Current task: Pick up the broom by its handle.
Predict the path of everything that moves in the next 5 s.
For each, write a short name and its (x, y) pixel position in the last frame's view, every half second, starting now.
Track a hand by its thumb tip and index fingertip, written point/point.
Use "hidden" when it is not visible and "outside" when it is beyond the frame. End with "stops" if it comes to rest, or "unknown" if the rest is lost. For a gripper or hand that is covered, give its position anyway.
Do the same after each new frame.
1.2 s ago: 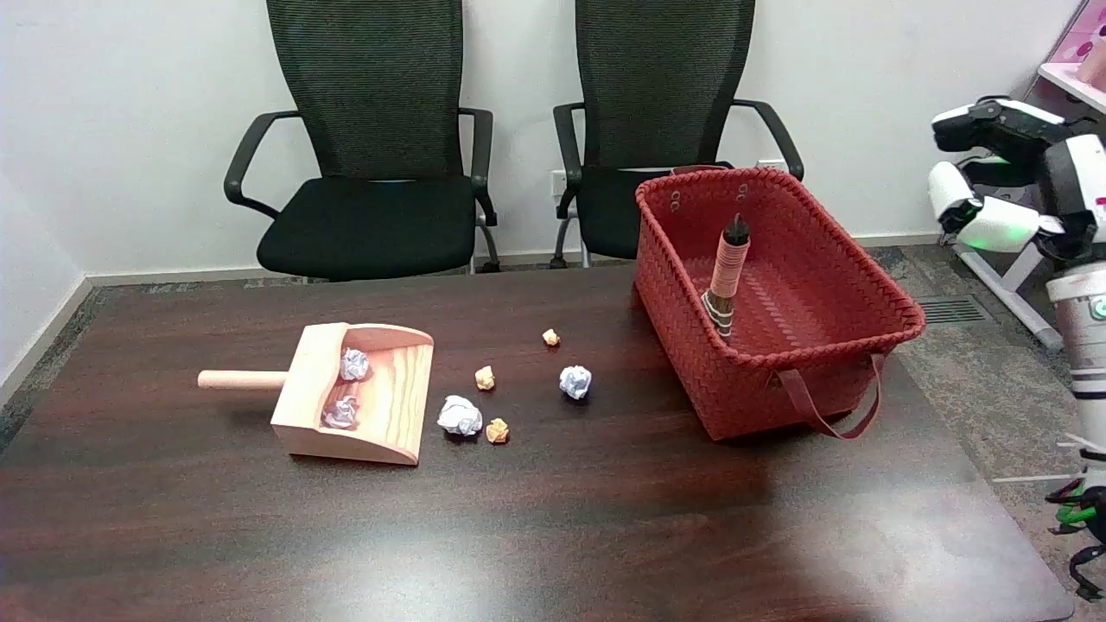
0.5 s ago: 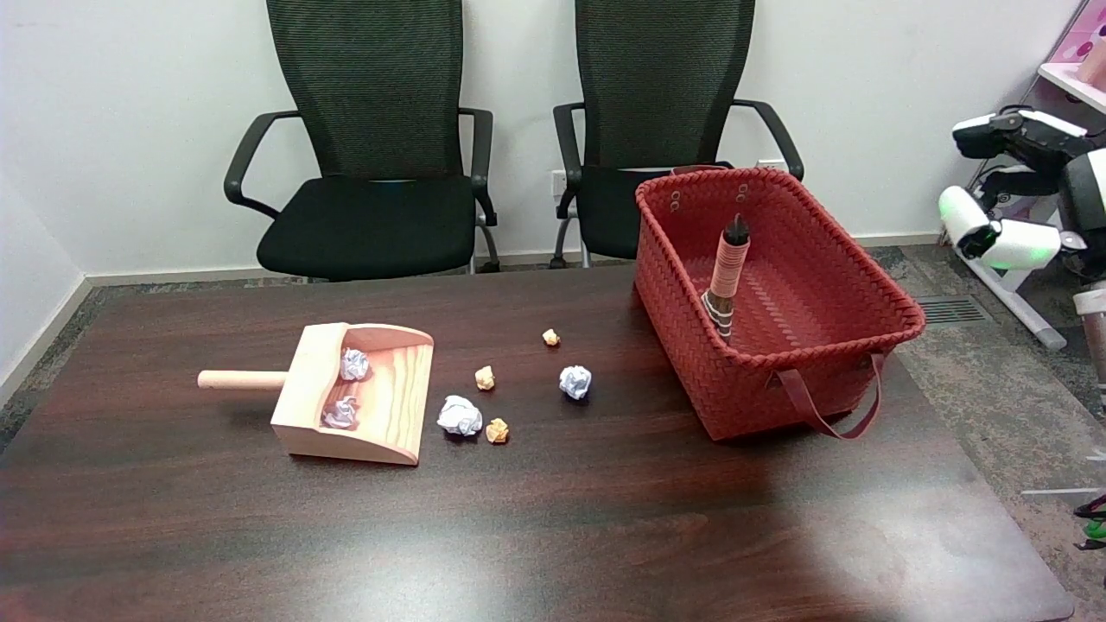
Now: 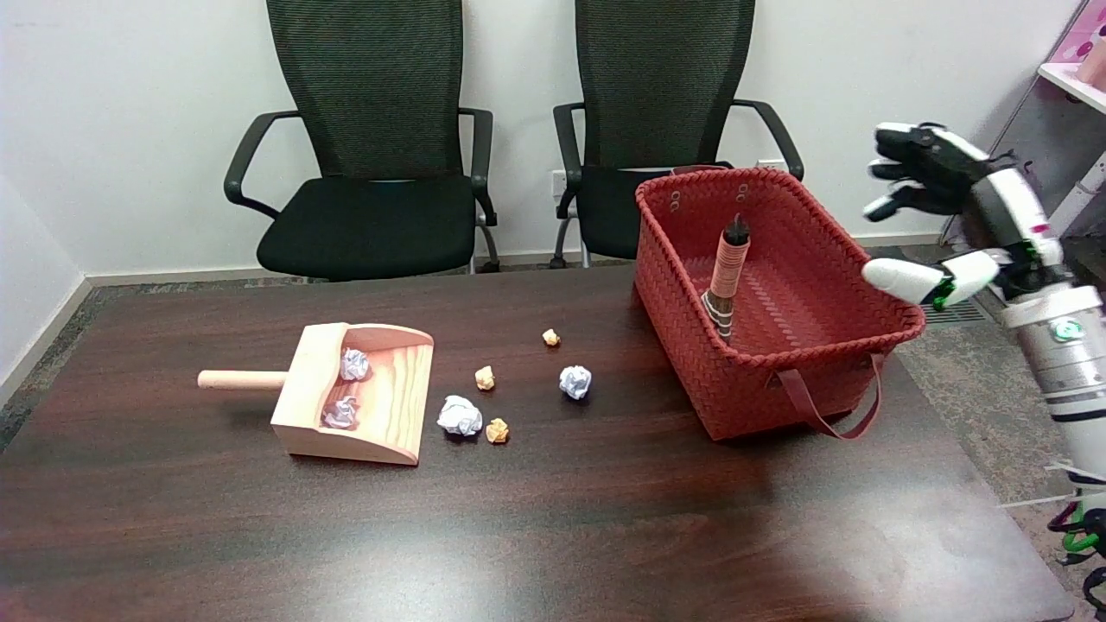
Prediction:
small straw broom with pink handle: (721, 313) (721, 313) (721, 313) (721, 313) (721, 313) (721, 313) (720, 312) (719, 311) (721, 304) (731, 280) (756, 228)
white and black robot hand: (869, 270)/(880, 135) (828, 289)/(785, 143) (814, 282)/(752, 155) (786, 279)/(723, 166) (757, 275)/(695, 177) (714, 266)/(675, 231) (676, 253)/(667, 282) (680, 235)/(697, 281) (687, 220)/(715, 268) (702, 188)/(729, 242) (717, 120)/(743, 179)

